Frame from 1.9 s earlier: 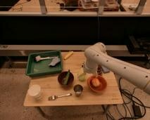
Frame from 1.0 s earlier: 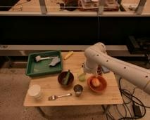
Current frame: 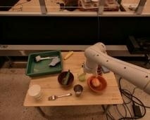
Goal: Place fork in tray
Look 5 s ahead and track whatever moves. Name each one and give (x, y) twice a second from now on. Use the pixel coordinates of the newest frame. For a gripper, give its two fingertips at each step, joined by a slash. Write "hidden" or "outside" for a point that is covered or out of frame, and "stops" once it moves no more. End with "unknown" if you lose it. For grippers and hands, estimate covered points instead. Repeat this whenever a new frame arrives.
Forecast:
robot's right gripper: (93, 76)/(77, 77) (86, 79)/(71, 85) (79, 81)/(66, 92) (71, 81)/(61, 95) (67, 82)/(59, 97) (58, 83)/(52, 99) (54, 85)/(51, 102) (55, 86)/(52, 102) (53, 89)/(51, 105) (55, 90)/(53, 106) (55, 92)/(53, 107)

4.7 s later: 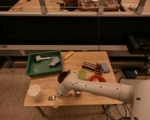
silver metal fork: (60, 97) (60, 97) (60, 97) (59, 97) (59, 99) (58, 95) (57, 92) (57, 87) (56, 75) (54, 63) (47, 58)
robot's right gripper: (55, 91)/(53, 107) (55, 93)/(54, 105) (56, 94)/(54, 104) (55, 95)/(55, 102) (55, 98)/(55, 99) (54, 94)/(54, 95) (54, 92)/(54, 93) (53, 86)/(53, 87) (52, 73)/(52, 74) (50, 61)/(50, 62) (42, 56)/(42, 56)

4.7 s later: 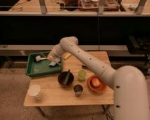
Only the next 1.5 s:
silver metal fork: (50, 60) (44, 57) (44, 61) (43, 64)
robot's right gripper: (47, 58)/(46, 59) (40, 55)/(40, 57) (41, 56)/(40, 65) (39, 59)/(40, 72)

